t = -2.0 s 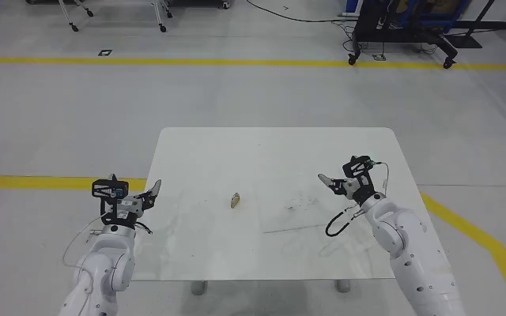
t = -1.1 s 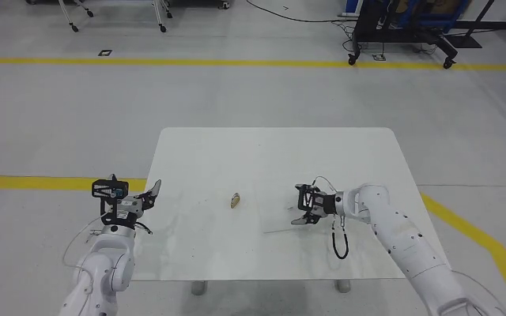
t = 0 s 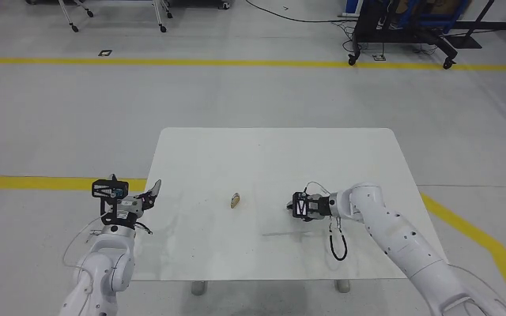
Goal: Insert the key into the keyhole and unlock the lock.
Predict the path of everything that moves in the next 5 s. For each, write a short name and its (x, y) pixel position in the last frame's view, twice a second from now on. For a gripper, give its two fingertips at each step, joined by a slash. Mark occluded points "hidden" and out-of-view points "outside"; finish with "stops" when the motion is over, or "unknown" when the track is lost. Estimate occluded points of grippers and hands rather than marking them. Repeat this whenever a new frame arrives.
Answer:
small metal key: (290, 209) (296, 201) (296, 201) (296, 201) (296, 201) (296, 201) (296, 201) (296, 199) (292, 188) (284, 185) (276, 165)
robot's left gripper: (115, 175)/(166, 181) (115, 175)/(166, 181) (115, 175)/(166, 181) (151, 172)/(199, 188) (216, 160)/(253, 192) (261, 163)/(286, 200) (261, 170)/(282, 206) (252, 162)/(279, 197) (197, 149)/(241, 178) (212, 145)/(256, 173) (228, 161)/(251, 168)
robot's right gripper: (288, 210)/(288, 209) (292, 201)/(292, 201) (293, 203)/(293, 202) (293, 203)/(293, 202) (293, 203)/(293, 202) (293, 203)/(293, 202) (293, 203)/(293, 202) (293, 203)/(293, 202) (290, 188)/(290, 188) (284, 183)/(284, 183) (279, 162)/(279, 162)

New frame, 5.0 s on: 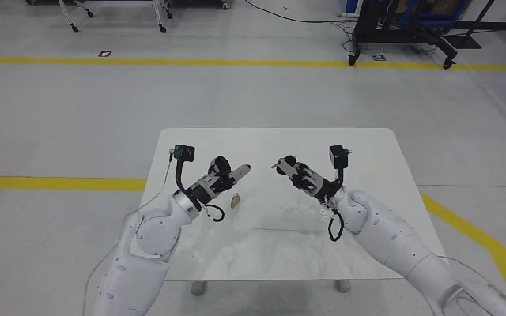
small metal key: (276, 165) (268, 170) (265, 171) (263, 173) (261, 174) (260, 174) (256, 170) (262, 182) (270, 197) stops
robot's left gripper: (228, 161)/(251, 168) (239, 168)/(257, 170) (253, 170)/(263, 172) (258, 173)/(263, 174) (256, 176)/(265, 177) (261, 176)/(261, 176) (257, 172)/(257, 172) (263, 183)/(263, 183) (270, 199)/(271, 200) stops
robot's right gripper: (279, 162)/(279, 162) (271, 169)/(271, 169) (268, 164)/(268, 165) (262, 168)/(262, 169) (259, 172)/(259, 172) (259, 173)/(259, 173) (266, 172)/(256, 176) (277, 172)/(266, 172) (280, 194)/(276, 182) (271, 191)/(269, 187) (270, 196)/(269, 195)

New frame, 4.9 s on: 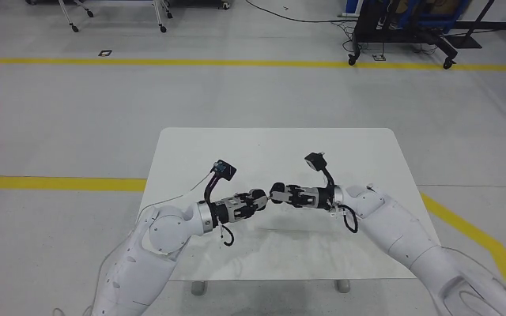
small metal key: (270, 197) (270, 198) (270, 198) (287, 183) (295, 179) (300, 177) stops
robot's left gripper: (270, 199)/(270, 199) (269, 198)/(270, 198) (267, 195)/(268, 196) (253, 183)/(271, 194) (229, 177)/(264, 204) (221, 193)/(244, 221) (227, 191)/(246, 210) (219, 183)/(251, 211) (226, 189)/(245, 205) (236, 196)/(243, 201) (238, 197)/(239, 197)
robot's right gripper: (271, 196)/(270, 192) (270, 197)/(270, 197) (270, 198)/(270, 198) (290, 183)/(290, 183) (303, 177)/(303, 177) stops

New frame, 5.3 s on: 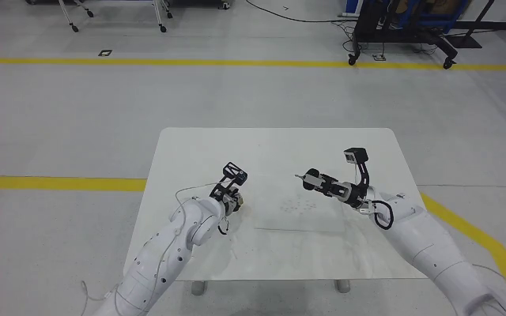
small metal key: (300, 177) (300, 177) (300, 177) (300, 177) (300, 177) (300, 177) (295, 174) (283, 167) (275, 160) (269, 155) (272, 155)
brass padlock: (239, 200) (239, 192) (240, 185) (244, 169) (244, 169) (244, 167) (250, 161) (256, 159) (260, 167) (260, 170) (255, 167)
robot's left gripper: (239, 195)/(239, 195) (243, 186)/(243, 186) (241, 181)/(242, 181) (244, 164)/(244, 164) (244, 164)/(244, 164) (244, 164)/(244, 164) (254, 156)/(254, 156) (256, 155)/(256, 155) (264, 167)/(264, 167) (265, 167)/(265, 166) (260, 158)/(260, 158)
robot's right gripper: (303, 177)/(303, 177) (303, 177)/(303, 177) (303, 177)/(303, 177) (303, 177)/(303, 177) (303, 177)/(303, 177) (303, 177)/(303, 177) (292, 171)/(292, 171) (287, 168)/(287, 168) (283, 151)/(283, 151) (267, 159)/(267, 159) (273, 157)/(273, 157)

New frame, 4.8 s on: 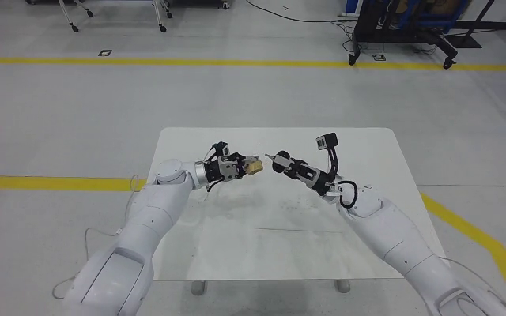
small metal key: (270, 156) (274, 153) (287, 165) (277, 176) (268, 190) (263, 192) hidden hidden hidden hidden hidden
brass padlock: (254, 165) (257, 171) (259, 180) (259, 180) (259, 184) stops
robot's left gripper: (261, 159)/(261, 159) (263, 164)/(263, 164) (265, 175)/(265, 175) (264, 176)/(264, 175) (265, 181)/(265, 181) (265, 183)/(265, 183) (265, 185)/(265, 185) stops
robot's right gripper: (273, 157)/(273, 157) (276, 154)/(276, 154) (288, 166)/(289, 166) (277, 177)/(278, 177) (269, 192)/(269, 191) (265, 196)/(265, 196) (264, 196)/(264, 196) stops

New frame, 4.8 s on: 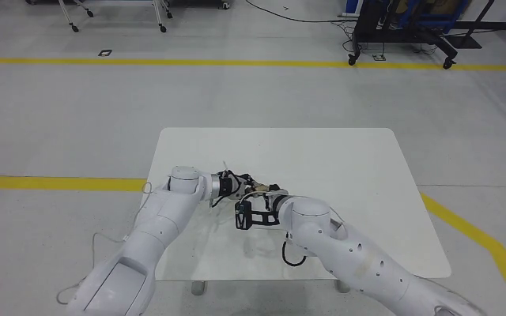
small metal key: hidden hidden hidden (266, 185) (266, 183) (266, 183) (263, 180) (260, 173) stops
brass padlock: (261, 187) (260, 187) (261, 182) (262, 178) (262, 176) (262, 176) (259, 172) (256, 164) stops
robot's left gripper: (266, 186)/(266, 186) (267, 187)/(267, 187) (266, 186)/(267, 186) (265, 173)/(265, 172) (267, 170)/(267, 169) (267, 172)/(267, 172) (268, 173)/(268, 173) (260, 157)/(260, 157) stops
robot's right gripper: (264, 194)/(264, 194) (265, 193)/(265, 192) (265, 205)/(275, 164) (255, 218)/(265, 171) (262, 202)/(262, 201) (263, 192)/(263, 192) (261, 193)/(261, 193) (261, 220)/(263, 175) (255, 194)/(274, 160) (260, 179)/(266, 168) (261, 172)/(262, 172)

